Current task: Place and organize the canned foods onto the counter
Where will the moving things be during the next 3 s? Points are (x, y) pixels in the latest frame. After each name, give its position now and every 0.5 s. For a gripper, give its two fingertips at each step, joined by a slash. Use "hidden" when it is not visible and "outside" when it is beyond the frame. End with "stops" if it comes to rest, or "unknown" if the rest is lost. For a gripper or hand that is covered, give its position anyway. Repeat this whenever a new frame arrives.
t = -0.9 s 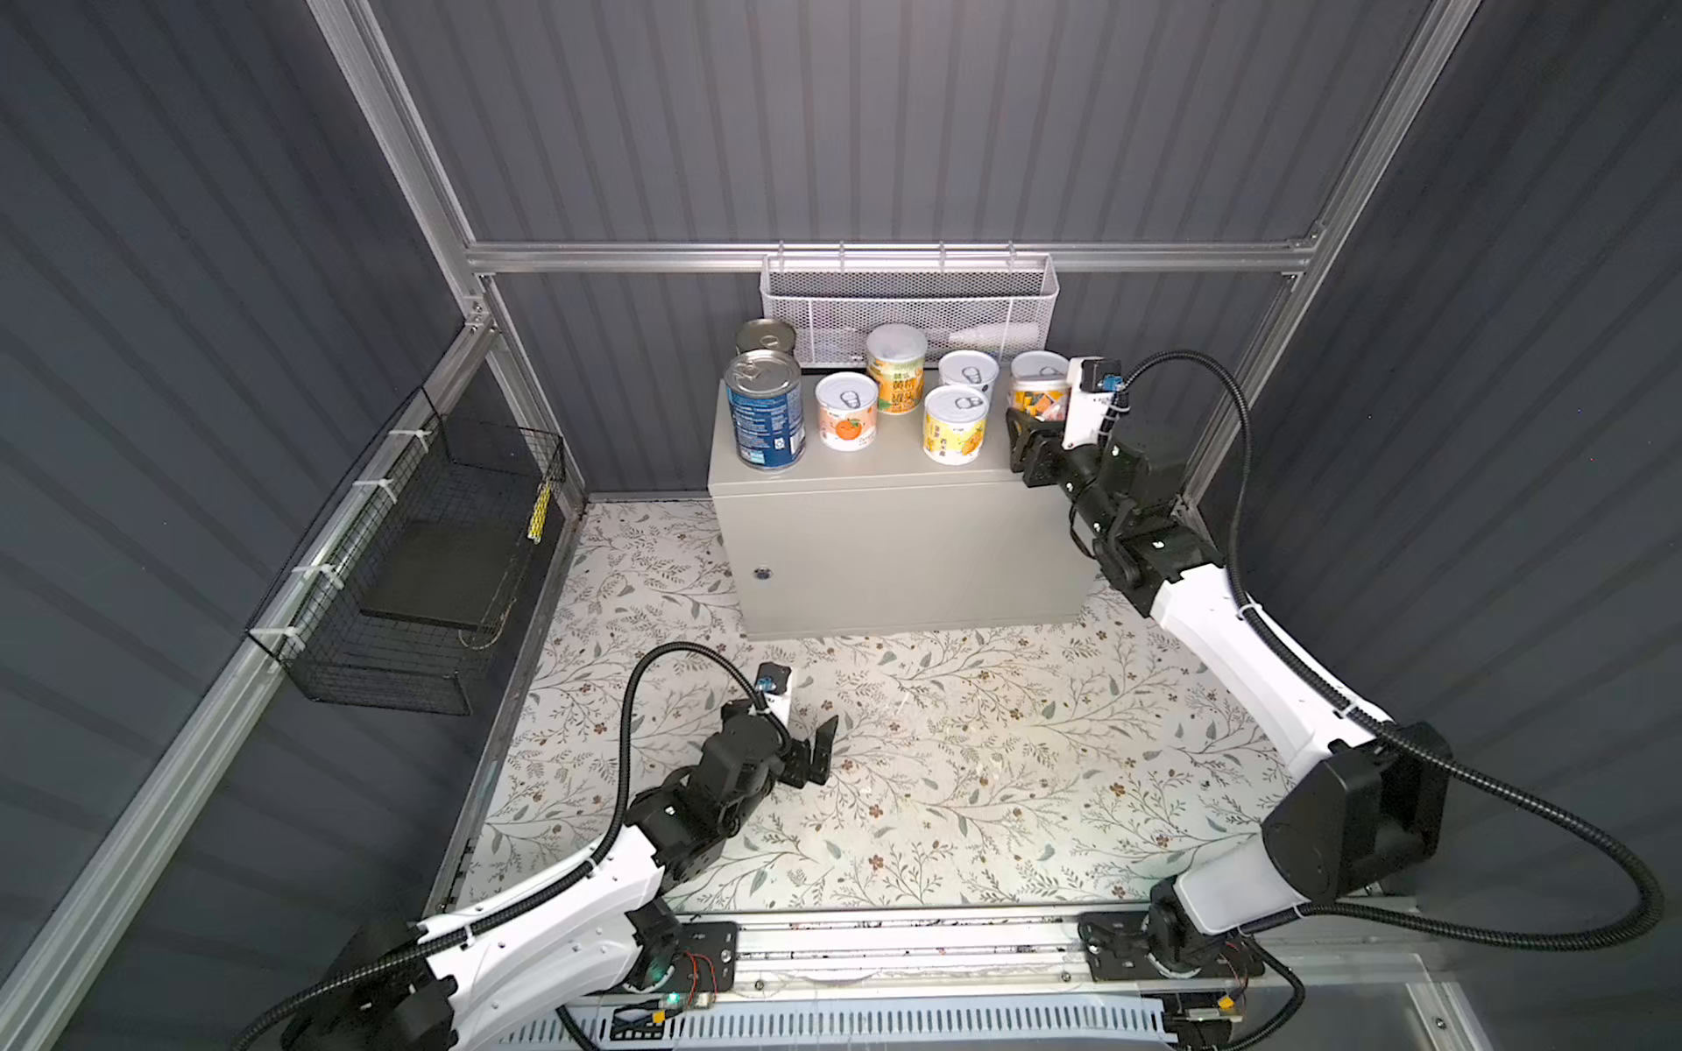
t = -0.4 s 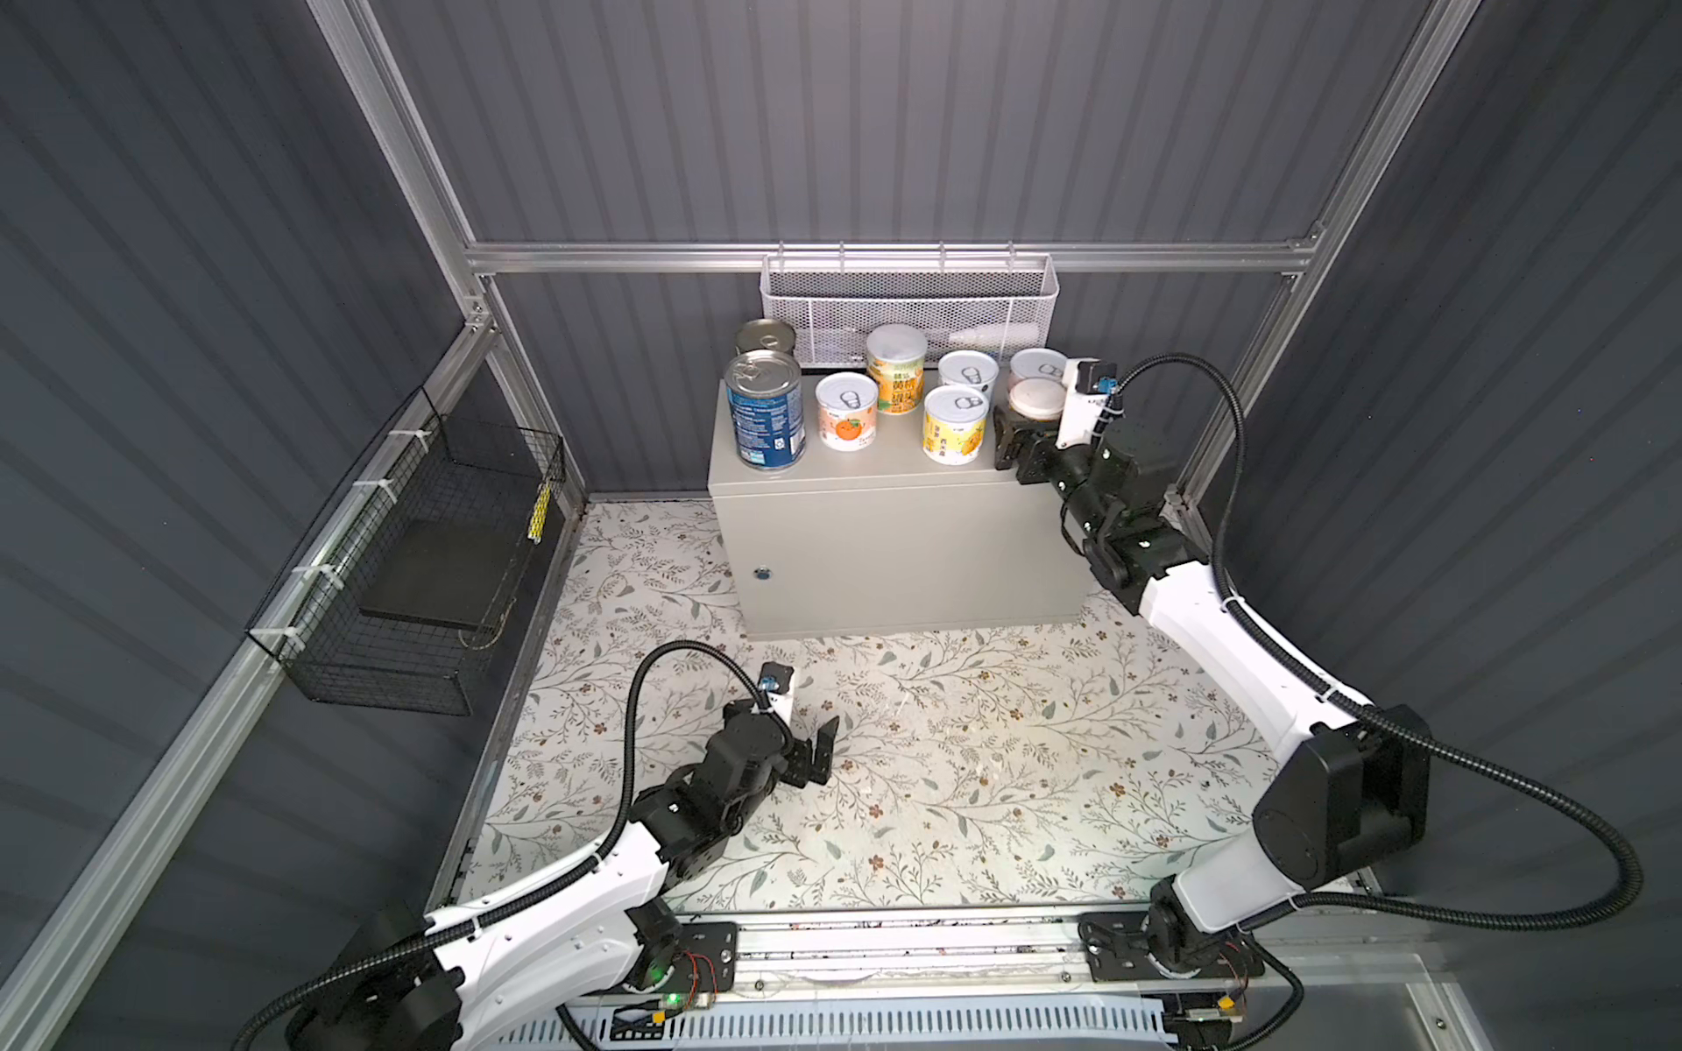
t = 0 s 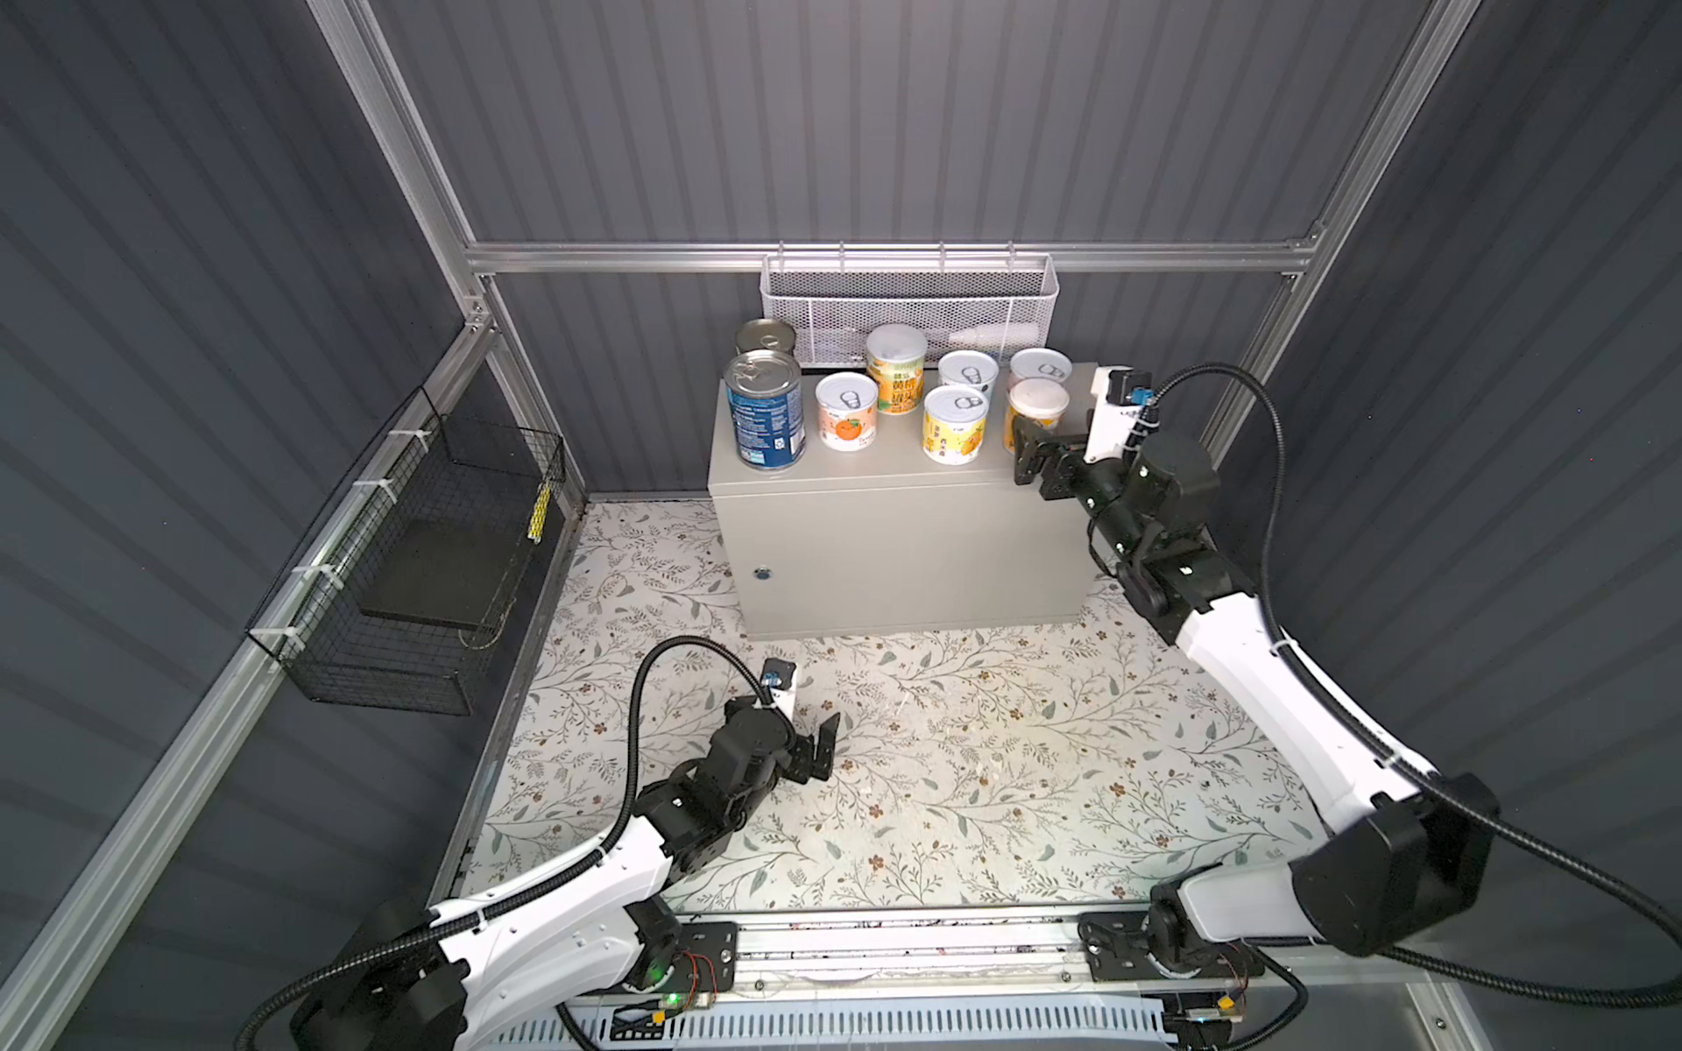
robot's left gripper: (773, 697)/(837, 718) (763, 696)/(829, 714) (714, 673)/(786, 678) (648, 658)/(718, 649) (654, 659)/(717, 655) (644, 642)/(708, 635) (649, 641)/(712, 636)
robot's right gripper: (1017, 420)/(1087, 409) (1117, 545)/(1199, 547) (1161, 635)/(1234, 664) (1174, 643)/(1240, 679) (1167, 624)/(1232, 656) (1133, 601)/(1198, 620) (1110, 613)/(1175, 623)

